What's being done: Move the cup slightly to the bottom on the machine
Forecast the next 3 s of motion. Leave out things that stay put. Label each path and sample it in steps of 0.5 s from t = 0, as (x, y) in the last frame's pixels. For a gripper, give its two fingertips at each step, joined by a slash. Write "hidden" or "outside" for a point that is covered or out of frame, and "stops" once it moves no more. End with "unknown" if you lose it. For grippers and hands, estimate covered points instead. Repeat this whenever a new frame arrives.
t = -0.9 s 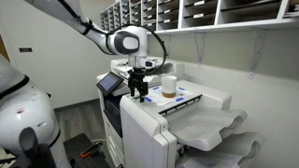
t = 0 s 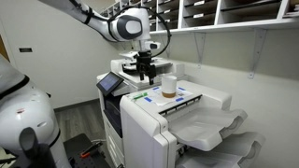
white cup with brown base: (169, 87) (169, 87) (169, 87) (169, 86) (166, 86) (159, 90) (156, 93)
gripper: (152, 84)/(143, 81) (166, 76)/(161, 71) (174, 84)/(171, 79) (172, 88)/(171, 85) (170, 87)/(169, 87) (162, 91)/(161, 90) (160, 95)/(160, 94)

